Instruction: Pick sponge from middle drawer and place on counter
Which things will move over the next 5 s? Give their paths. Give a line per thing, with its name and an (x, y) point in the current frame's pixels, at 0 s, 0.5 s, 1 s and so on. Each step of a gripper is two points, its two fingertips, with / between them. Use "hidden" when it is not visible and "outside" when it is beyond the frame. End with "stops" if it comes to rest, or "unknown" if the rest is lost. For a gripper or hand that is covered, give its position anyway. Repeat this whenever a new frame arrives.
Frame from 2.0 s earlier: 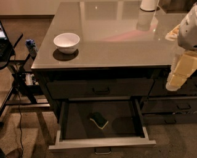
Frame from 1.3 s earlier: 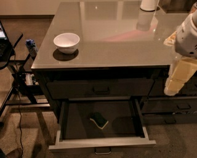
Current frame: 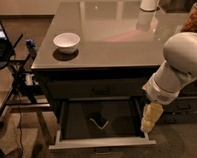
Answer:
robot gripper with yellow fingers: (145, 130)/(143, 88) (132, 137)/(135, 100) (121, 141)/(128, 108) (118, 141)/(127, 109) (114, 138)/(124, 110) (112, 137)/(123, 110) (107, 140)/(118, 114) (99, 141)/(109, 116) (92, 139)/(104, 115) (88, 135)/(100, 112) (88, 134)/(100, 112)

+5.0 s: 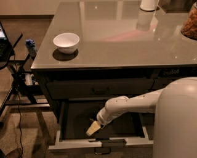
robot gripper with yellow fingers: (88, 134)/(100, 112) (88, 132)/(100, 112) (88, 131)/(101, 112) (89, 130)/(101, 112) (91, 130)/(102, 112) (92, 130)/(102, 113) (93, 130)/(102, 114) (96, 126)/(101, 118) (97, 126)/(101, 119) stops

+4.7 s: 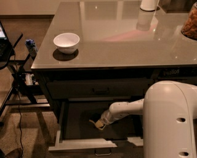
green and yellow sponge: (98, 121) (100, 121) (102, 120) (105, 119) (111, 113) (111, 113) (113, 111) (115, 107) (116, 102) (116, 98) (117, 90)
robot gripper with yellow fingers: (97, 126)/(101, 119) (99, 125)/(103, 118) (101, 125)/(105, 117) (104, 123)/(108, 116) (110, 118)/(115, 110) (110, 117)/(115, 110) (112, 115)/(117, 107) (113, 112)/(118, 104) (114, 108)/(119, 99) (115, 104)/(120, 94) (115, 96)/(121, 86)

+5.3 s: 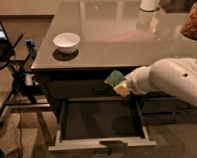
green and yellow sponge: (118, 83) (118, 76) (117, 73) (116, 63) (115, 54) (113, 49) (111, 40) (110, 51) (110, 54) stops
robot gripper with yellow fingers: (115, 90)/(121, 80) (115, 83)/(121, 73) (114, 79)/(120, 70) (113, 69)/(119, 60) (112, 61)/(117, 51) (110, 55)/(116, 46) (109, 47)/(115, 38) (107, 57)/(114, 48) (107, 60)/(114, 51) (107, 61)/(114, 51) (107, 61)/(115, 49)

